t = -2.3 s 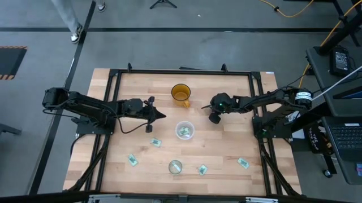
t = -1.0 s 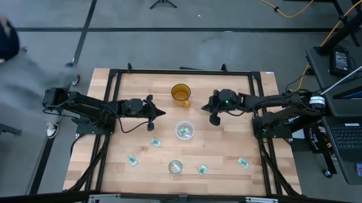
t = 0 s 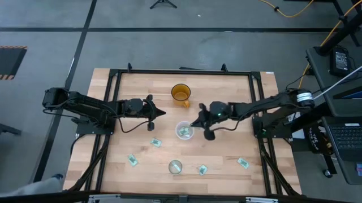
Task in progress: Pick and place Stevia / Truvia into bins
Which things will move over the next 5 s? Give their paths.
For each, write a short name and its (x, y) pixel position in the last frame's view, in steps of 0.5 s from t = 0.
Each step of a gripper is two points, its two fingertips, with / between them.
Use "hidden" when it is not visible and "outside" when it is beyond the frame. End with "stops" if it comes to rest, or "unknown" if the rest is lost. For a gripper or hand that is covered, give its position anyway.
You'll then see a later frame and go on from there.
robot's left gripper: (166, 113)/(166, 113) (166, 113)/(166, 113) (166, 113)/(166, 113) (166, 113)/(166, 113) (169, 119)/(169, 119) (168, 136)/(168, 136) (165, 138)/(165, 138) (170, 145)/(170, 145) (167, 156)/(167, 156) (162, 165)/(162, 165) (161, 166)/(161, 166)
robot's right gripper: (191, 126)/(191, 126) (184, 134)/(184, 133) (183, 131)/(182, 129) (184, 129)/(183, 126) (198, 137)/(198, 136) (217, 153)/(217, 153) (239, 155)/(239, 155) (240, 161)/(241, 161) (242, 167)/(245, 163) (241, 164)/(247, 160) (241, 165)/(243, 163)

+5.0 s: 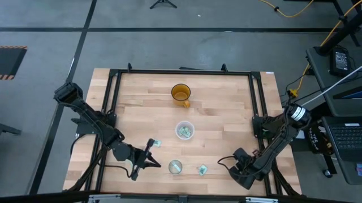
green and white sweetener packet: hidden hidden hidden (193, 164) (183, 166) (173, 168) stops
robot's right gripper: (241, 165)/(243, 163) (239, 165)/(239, 165) (223, 165)/(223, 164) (200, 167)/(200, 167) (183, 167)/(183, 167) (172, 170)/(172, 169) (174, 168)/(174, 167) (175, 167)/(175, 167) (175, 168)/(175, 166) (176, 168)/(176, 164) (177, 164)/(176, 160)

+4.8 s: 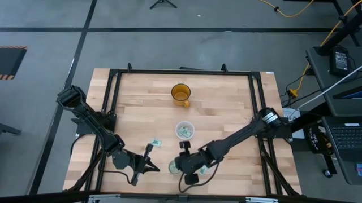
robot's left gripper: (160, 171)/(160, 171) (160, 169)/(160, 170) (161, 164)/(161, 164) (163, 152)/(163, 156) (158, 140)/(159, 146) (155, 137)/(158, 141) (152, 137)/(155, 142) (152, 137)/(155, 141) (152, 141)/(153, 142) (152, 143)/(152, 143) (155, 139)/(155, 139)
robot's right gripper: (177, 166)/(176, 162) (184, 154)/(182, 150) (189, 141)/(189, 140) (194, 137)/(194, 136) (195, 142)/(195, 142) stops

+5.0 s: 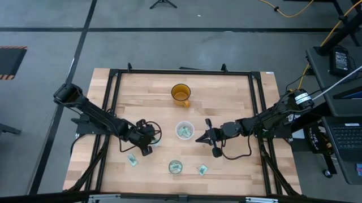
green and white sweetener packet: (154, 143) (159, 143) (168, 150) (176, 165) (177, 165) (177, 166) hidden hidden hidden hidden hidden
robot's left gripper: (155, 139)/(155, 139) (159, 139)/(159, 139) (168, 147)/(168, 147) (175, 157)/(175, 157) (175, 162)/(175, 162) (176, 164)/(176, 164) (175, 165)/(175, 165) (175, 164)/(175, 164) (177, 165)/(177, 166) (179, 164)/(177, 168) (173, 159)/(172, 163)

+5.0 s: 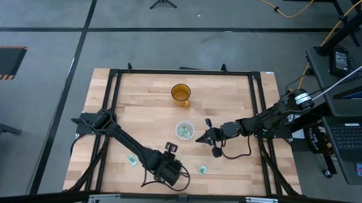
robot's left gripper: (173, 159)/(172, 163) (166, 159)/(165, 164) (148, 165)/(148, 170) (130, 170)/(132, 173) (125, 162)/(128, 165) (128, 155)/(130, 158) (130, 157)/(132, 160) (131, 158)/(133, 160) (131, 160)/(132, 161) (132, 160)/(132, 160) (136, 157)/(136, 157)

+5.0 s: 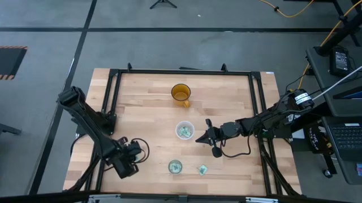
green and white sweetener packet: hidden (148, 145) (163, 136) (176, 129) (182, 131) stops
robot's left gripper: (136, 157)/(136, 157) (144, 146)/(144, 146) (167, 133)/(167, 133) (174, 130)/(174, 130) (188, 129)/(188, 129) (186, 128)/(186, 128) (186, 126)/(186, 127) (187, 127)/(186, 131) (171, 130)/(171, 130) (162, 134)/(162, 134) (159, 131)/(159, 131)
robot's right gripper: (196, 142)/(196, 142) (196, 142)/(196, 141) (197, 142)/(197, 141) (202, 141)/(202, 140) (203, 143)/(203, 142) (204, 144)/(204, 144) (204, 144)/(204, 144) (204, 144)/(204, 144) (203, 147)/(203, 146) stops

